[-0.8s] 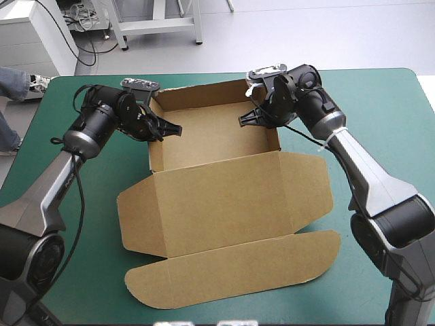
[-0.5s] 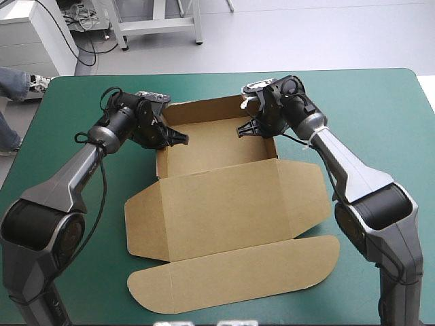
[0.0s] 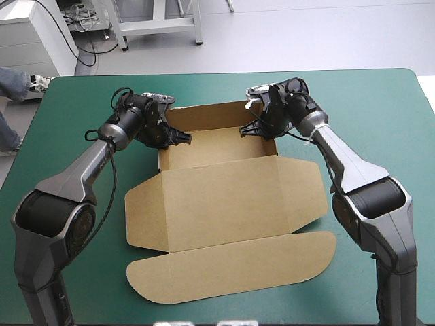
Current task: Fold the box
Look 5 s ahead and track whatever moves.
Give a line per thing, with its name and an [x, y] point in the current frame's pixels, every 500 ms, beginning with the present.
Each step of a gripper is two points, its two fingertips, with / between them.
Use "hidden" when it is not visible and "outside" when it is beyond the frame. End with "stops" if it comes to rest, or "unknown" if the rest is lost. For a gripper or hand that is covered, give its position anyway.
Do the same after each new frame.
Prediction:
brown cardboard box: [226, 204] [226, 205] [226, 205] [226, 205] [226, 205] [226, 205] [226, 205] [248, 198] [315, 175] [373, 172] [379, 173]
left gripper: [163, 148]/[167, 148] [160, 150]/[169, 150] [157, 146]/[175, 148] [150, 124]/[169, 126] [118, 77]/[136, 86] [88, 156]/[105, 164] [83, 237]/[92, 241] [86, 262]/[91, 265] [86, 264]/[91, 267] stops
right gripper: [265, 139]/[269, 139] [261, 140]/[272, 139] [259, 130]/[276, 127] [262, 111]/[280, 108] [273, 92]/[292, 88] [272, 112]/[291, 108] [266, 136]/[281, 133] [283, 135]/[291, 134] [365, 128]/[369, 128] outside outside

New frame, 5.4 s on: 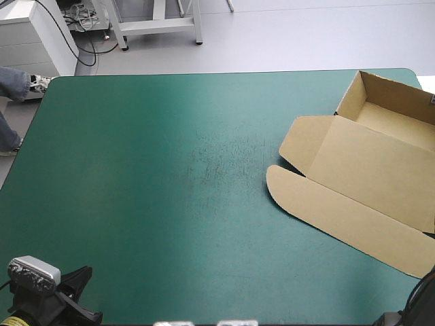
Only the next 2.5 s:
right gripper: outside outside [379, 110]/[409, 100] [374, 165]/[395, 158] [370, 220]/[382, 216] [366, 259]/[372, 257]

